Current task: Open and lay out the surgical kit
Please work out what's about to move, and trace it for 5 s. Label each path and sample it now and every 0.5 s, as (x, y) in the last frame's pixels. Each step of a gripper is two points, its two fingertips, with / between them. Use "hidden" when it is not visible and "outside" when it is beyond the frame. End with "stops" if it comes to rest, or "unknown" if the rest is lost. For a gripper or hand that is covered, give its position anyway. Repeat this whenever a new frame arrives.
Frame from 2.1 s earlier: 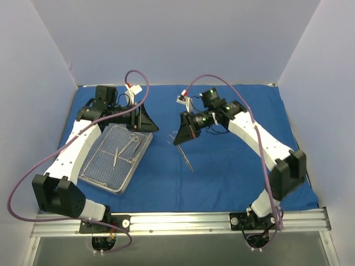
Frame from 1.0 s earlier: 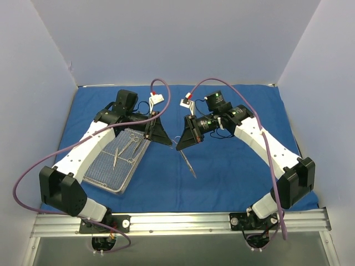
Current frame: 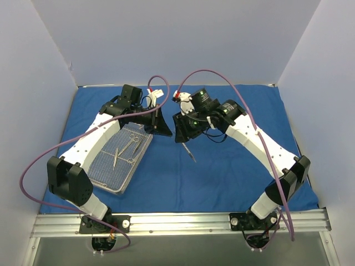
slim steel ring-handled forceps: (185, 146) (185, 144) (185, 143) (186, 142) (188, 140) (201, 138) (214, 136) (222, 135) stops
robot's left gripper: (172, 134)/(172, 134) (173, 133)/(173, 133) (173, 131)/(173, 131) (173, 130)/(173, 130) (172, 129)/(172, 129) (142, 122)/(154, 116) (136, 127)/(150, 122) (135, 131)/(148, 125) (136, 132)/(150, 126) (134, 132)/(148, 126) (132, 132)/(145, 125)
robot's right gripper: (176, 140)/(183, 137) (181, 137)/(186, 134) (178, 138)/(184, 134) (178, 138)/(183, 134) (179, 137)/(181, 136) (191, 130)/(192, 129) (215, 114)/(216, 115) (243, 127)/(244, 129) (223, 126)/(226, 131) (222, 133)/(225, 138) (221, 134)/(223, 138)

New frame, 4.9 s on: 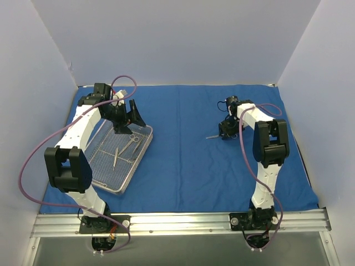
robot's left gripper: (133, 132)/(145, 125) (132, 132)/(145, 125) (132, 133)/(145, 126) (131, 135)/(144, 127) (129, 137)/(142, 129) (125, 143)/(135, 138) (123, 137)/(130, 138) (123, 142)/(129, 144) (120, 143)/(129, 148) (124, 146)/(128, 147) (125, 146)/(125, 147)
robot's right gripper: (221, 134)/(223, 139) (219, 134)/(220, 136) (217, 134)/(218, 136) (216, 133)/(217, 136) (217, 127)/(218, 136) (207, 118)/(217, 126) (211, 126)/(222, 133) (213, 124)/(223, 130) (208, 128)/(219, 132) (211, 128)/(222, 131) (211, 128)/(223, 131)

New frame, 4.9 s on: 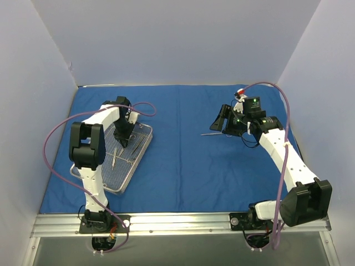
steel surgical scissors: (126, 144) (121, 141) (142, 125) (157, 125) (160, 127) (169, 121) (169, 115) (163, 109) (161, 108) (161, 109) (174, 110)
robot's left gripper: (125, 146)/(126, 147) (118, 148)/(119, 148) (142, 127)/(143, 127) (157, 126)/(157, 126) (160, 128)/(161, 128) (161, 125)/(171, 125) (172, 126)/(172, 126) (164, 119)/(164, 119) (164, 120)/(164, 120) (164, 121)/(164, 121) (156, 120)/(172, 121)
robot's right gripper: (211, 128)/(223, 131) (209, 125)/(221, 129) (186, 114)/(197, 118) (163, 108)/(173, 113) (160, 116)/(163, 117) (170, 110)/(171, 111) (170, 99)/(170, 100) (165, 99)/(173, 103) (164, 105)/(172, 108) (160, 104)/(168, 106) (164, 105)/(167, 107)

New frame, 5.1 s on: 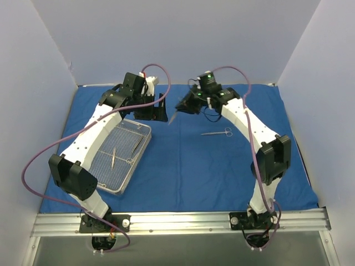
steel surgical scissors: (178, 110) (216, 140) (218, 143) (221, 145) stops
robot's left gripper: (151, 119)/(167, 120) (121, 121)/(139, 119) (123, 124)/(141, 122) (123, 124)/(140, 122) (122, 124)/(139, 122) (119, 130)/(136, 125) (115, 139)/(127, 136) (121, 146)/(132, 146) (121, 153)/(132, 151) (122, 168)/(135, 165) (128, 166)/(129, 166)
robot's right gripper: (177, 108)/(179, 110) (216, 140)/(217, 143) (221, 144)/(221, 146) (222, 144)/(223, 146) (225, 143)/(225, 146) (223, 139)/(225, 147) (210, 122)/(220, 130) (207, 126)/(217, 133) (207, 124)/(217, 131) (206, 128)/(216, 135) (212, 127)/(221, 134)

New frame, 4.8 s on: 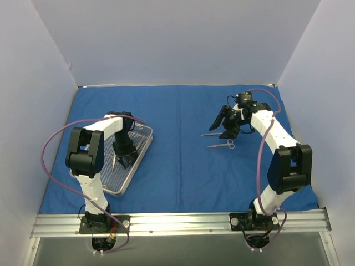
steel surgical scissors: (136, 154) (127, 152) (125, 147) (124, 144) (122, 143) (121, 143) (120, 136) (141, 138) (170, 144) stops
bright steel tweezers: (114, 160) (107, 159) stops
dark steel tweezers: (138, 147) (130, 146) (127, 142) (124, 139) (120, 139) (117, 139) stops
robot's left gripper: (125, 168)/(134, 165) (118, 162)/(118, 162) (115, 152)/(120, 151) (118, 144)/(128, 142) (120, 145)/(129, 145) (123, 145)/(123, 145) (117, 135)/(117, 135) (146, 126)/(146, 126) (146, 128)/(150, 127) (140, 125)/(145, 124) (135, 128)/(140, 127)
robot's right gripper: (210, 129)/(220, 137) (212, 126)/(221, 134) (212, 125)/(221, 133) (211, 125)/(220, 133) (210, 124)/(219, 131) (211, 123)/(220, 130) (201, 117)/(210, 123) (158, 114)/(168, 116) (174, 122)/(183, 125) (173, 128)/(179, 131) (171, 137)/(177, 141)

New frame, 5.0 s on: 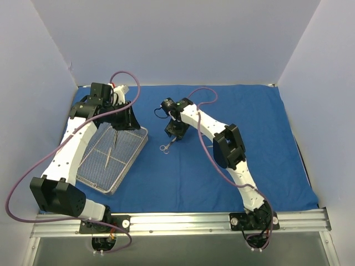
steel surgical scissors: (170, 144) (170, 144) (170, 142) (169, 138) (188, 137) (213, 140) (223, 150) (223, 156) stops
robot's left gripper: (135, 128)/(140, 127) (132, 129)/(138, 127) (129, 129)/(135, 128) (129, 130)/(135, 128) (130, 129)/(136, 128) (132, 131)/(138, 129) (131, 131)/(138, 129) (131, 133)/(138, 131) (130, 133)/(137, 131) (126, 135)/(140, 131) (114, 140)/(131, 135)
robot's right gripper: (171, 137)/(177, 140) (170, 141)/(175, 145) (172, 144)/(174, 145) (170, 142)/(172, 143) (179, 131)/(181, 130) (220, 138)/(221, 135) (222, 153)/(222, 150) (223, 157)/(223, 155) (222, 156)/(222, 154) (222, 157)/(223, 144) (185, 126)/(202, 111)

